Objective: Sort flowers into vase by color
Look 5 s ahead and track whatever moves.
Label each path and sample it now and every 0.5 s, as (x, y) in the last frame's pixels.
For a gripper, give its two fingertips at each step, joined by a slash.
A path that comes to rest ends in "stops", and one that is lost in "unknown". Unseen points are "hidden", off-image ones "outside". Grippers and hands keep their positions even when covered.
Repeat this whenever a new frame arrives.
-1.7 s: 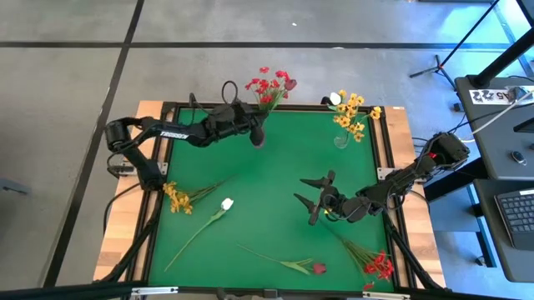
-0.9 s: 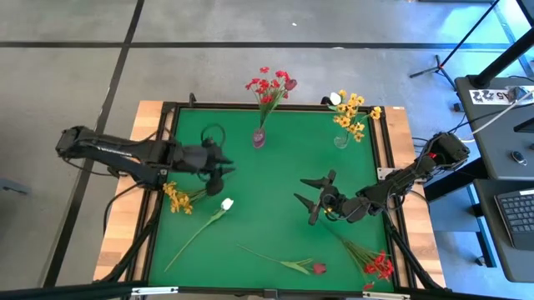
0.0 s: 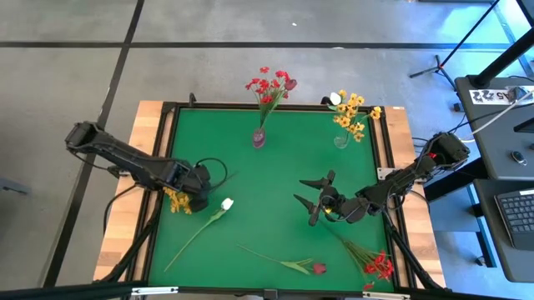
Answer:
yellow flower bunch: (187, 196) (187, 197) (189, 195) (200, 189) (212, 183) (216, 183) (219, 187) (220, 189) (221, 188) (224, 185) (236, 177)
robot's left gripper: (198, 186)/(200, 191) (196, 191)/(199, 196) (197, 191)/(198, 192) (211, 186)/(211, 186) (224, 177)/(224, 177) (228, 178)/(228, 178) (233, 183)/(233, 183) (234, 187)/(234, 187) (234, 187)/(234, 187) (235, 174)/(236, 181) (234, 158)/(236, 168)
robot's right gripper: (294, 195)/(299, 182) (294, 195)/(299, 182) (294, 195)/(299, 182) (290, 186)/(296, 174) (281, 182)/(286, 168) (260, 182)/(263, 169) (253, 182)/(254, 171) (255, 178)/(255, 171) (255, 175)/(255, 175) (260, 176)/(260, 176) (268, 176)/(268, 175)

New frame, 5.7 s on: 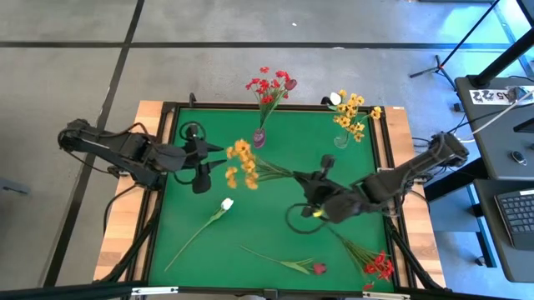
yellow flower bunch: (252, 167) (281, 164) (329, 138) (340, 126) (350, 113) (349, 116) (339, 130) (330, 143) (313, 142) (298, 134) (279, 139)
robot's left gripper: (224, 150)/(226, 161) (241, 160)/(243, 171) (264, 176)/(263, 187) (288, 172)/(285, 184) (292, 178)/(290, 189) (293, 176)/(290, 188) (294, 162)/(292, 173) (291, 171)/(288, 182) (290, 181)/(286, 192) (293, 159)/(292, 170) (293, 154)/(293, 164)
robot's right gripper: (293, 173)/(293, 172) (307, 179)/(307, 178) (334, 162)/(335, 161) (337, 168)/(337, 166) (348, 145)/(349, 144) (359, 141)/(360, 141) (351, 160)/(351, 159) (335, 170)/(335, 169) (314, 168)/(315, 167) (304, 166)/(304, 165) (290, 169)/(290, 168)

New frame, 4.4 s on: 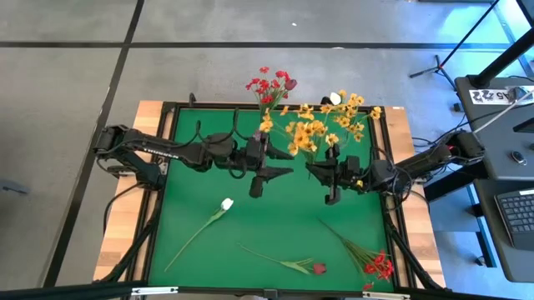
yellow flower bunch: (302, 133) (280, 138) (277, 139) (282, 147) (284, 150) (287, 151) (289, 152) (300, 142) (335, 117) (370, 93) (379, 85)
robot's left gripper: (293, 160)/(292, 171) (293, 154)/(293, 164) (293, 157)/(293, 158) (292, 162)/(292, 162) (291, 164)/(291, 164) (290, 170)/(290, 171) (290, 164)/(290, 170) (282, 158)/(284, 170) (272, 153)/(275, 165) stops
robot's right gripper: (306, 166)/(306, 165) (291, 169)/(291, 168) (289, 168)/(290, 167) (288, 175)/(289, 166) (287, 176)/(288, 168) (287, 174)/(287, 174) (288, 172)/(288, 172) (296, 161)/(296, 161) (324, 140)/(324, 140) (356, 120)/(356, 120) (360, 125)/(360, 125)

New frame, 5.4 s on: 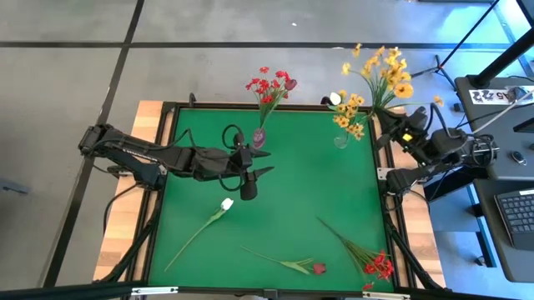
yellow flower bunch: (385, 80) (377, 91) (369, 100) (368, 104) (366, 103) (361, 101) (357, 103) (357, 105) (359, 108) stops
robot's left gripper: (270, 155)/(273, 167) (270, 156)/(273, 167) (270, 156)/(273, 167) (272, 159)/(275, 171) (274, 160)/(276, 171) (274, 160)/(276, 171) (273, 160)/(276, 171) (273, 160)/(276, 171) (272, 160)/(275, 172) (271, 161)/(274, 172) (258, 167)/(261, 178)
robot's right gripper: (375, 108)/(375, 108) (371, 117)/(371, 117) (367, 123)/(367, 123) (361, 126)/(361, 126) (363, 120)/(363, 120) (360, 117)/(360, 117) (355, 123)/(356, 123) (351, 125)/(355, 123) (354, 128)/(362, 122) (355, 138)/(362, 132) (355, 149)/(359, 142)

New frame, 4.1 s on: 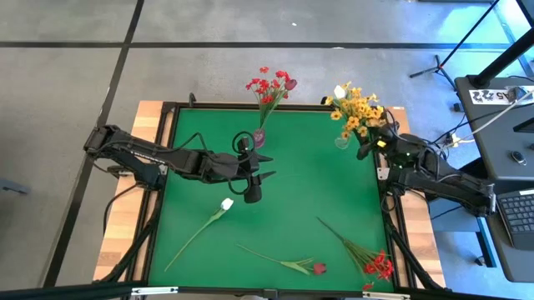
white tulip: (207, 225) (207, 225) (207, 225) (207, 225) (207, 225) (207, 225) (207, 225) (207, 225) (208, 221) (214, 211) (247, 203)
robot's left gripper: (272, 160)/(275, 172) (270, 161)/(273, 172) (254, 171)/(257, 182) (236, 193)/(239, 203) (219, 204)/(224, 212) (206, 214)/(211, 221) (202, 217)/(208, 225) (201, 219)/(206, 227) (205, 215)/(208, 219) (214, 209)/(215, 210) (244, 202)/(245, 203)
robot's right gripper: (354, 129)/(363, 123) (356, 139)/(363, 133) (355, 153)/(357, 145) (357, 163)/(355, 154) (359, 140)/(359, 130) (349, 125)/(351, 116) (333, 122)/(337, 112) (326, 136)/(332, 125) (325, 141)/(330, 130) (323, 143)/(328, 132) (312, 158)/(316, 147)

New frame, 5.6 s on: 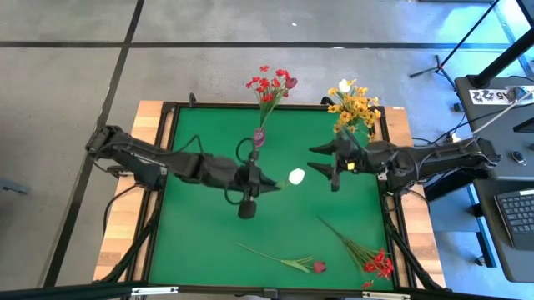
white tulip: (282, 184) (287, 164) (295, 153) (296, 151) (300, 147) (302, 148) (303, 151) (304, 152) (306, 151) (314, 142) (322, 135)
robot's left gripper: (279, 188)/(279, 188) (287, 167)/(287, 167) (297, 161)/(297, 162) (299, 162)/(299, 163) (301, 156)/(301, 157) (303, 160)/(303, 161) (304, 162)/(304, 162) (304, 164)/(304, 164) (302, 163)/(303, 169) (278, 158)/(279, 166) (264, 165)/(265, 170)
robot's right gripper: (307, 163)/(309, 150) (309, 169)/(309, 156) (301, 172)/(302, 159) (301, 174)/(300, 161) (301, 173)/(301, 160) (301, 172)/(301, 159) (296, 172)/(296, 160) (295, 169)/(296, 167) (296, 167)/(296, 166) (308, 154)/(308, 154) (325, 148)/(325, 148)

